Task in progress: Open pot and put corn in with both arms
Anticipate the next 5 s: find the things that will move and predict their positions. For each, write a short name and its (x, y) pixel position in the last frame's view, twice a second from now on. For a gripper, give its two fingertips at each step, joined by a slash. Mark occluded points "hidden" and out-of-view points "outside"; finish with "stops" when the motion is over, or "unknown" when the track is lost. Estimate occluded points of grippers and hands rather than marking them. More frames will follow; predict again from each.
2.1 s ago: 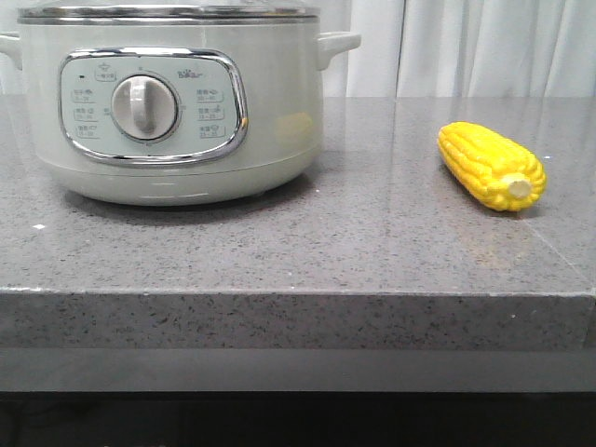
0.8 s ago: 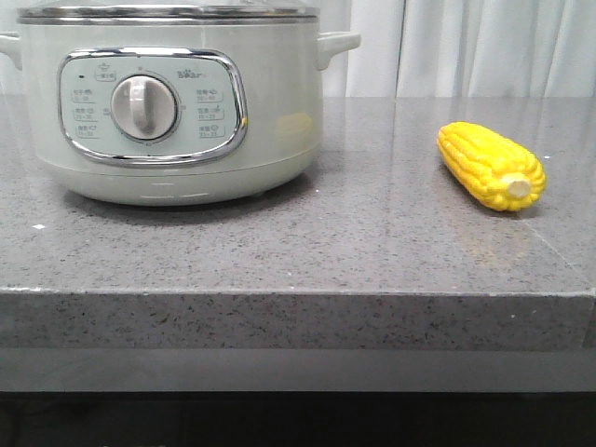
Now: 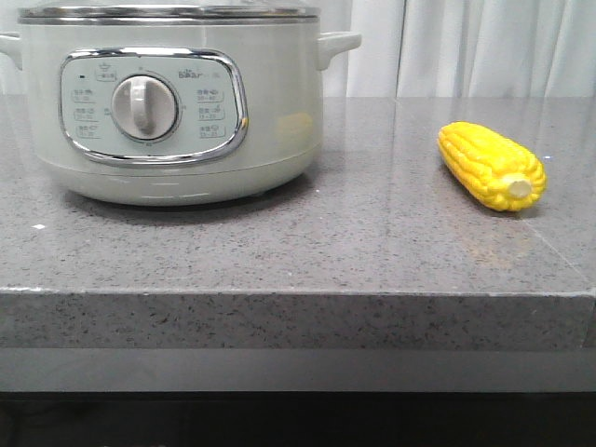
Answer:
robot's right gripper: outside outside outside outside outside outside outside outside outside outside (476, 143)/(528, 151)

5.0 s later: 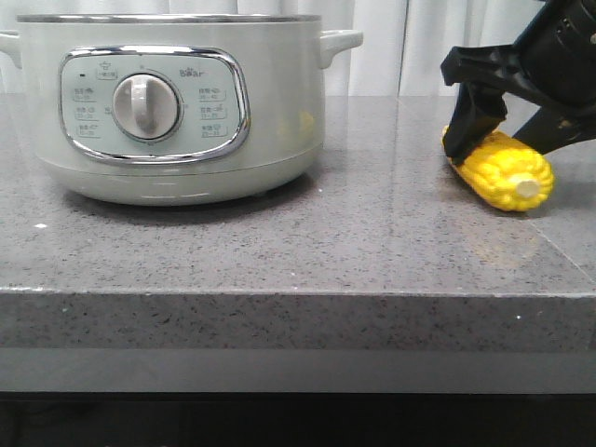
yellow corn cob: (498, 167) (484, 41) hidden (190, 13) hidden hidden hidden hidden hidden hidden hidden
robot's right gripper: (476, 143)/(528, 151) (464, 31)/(504, 40) outside outside/(244, 12) outside outside outside outside outside outside outside

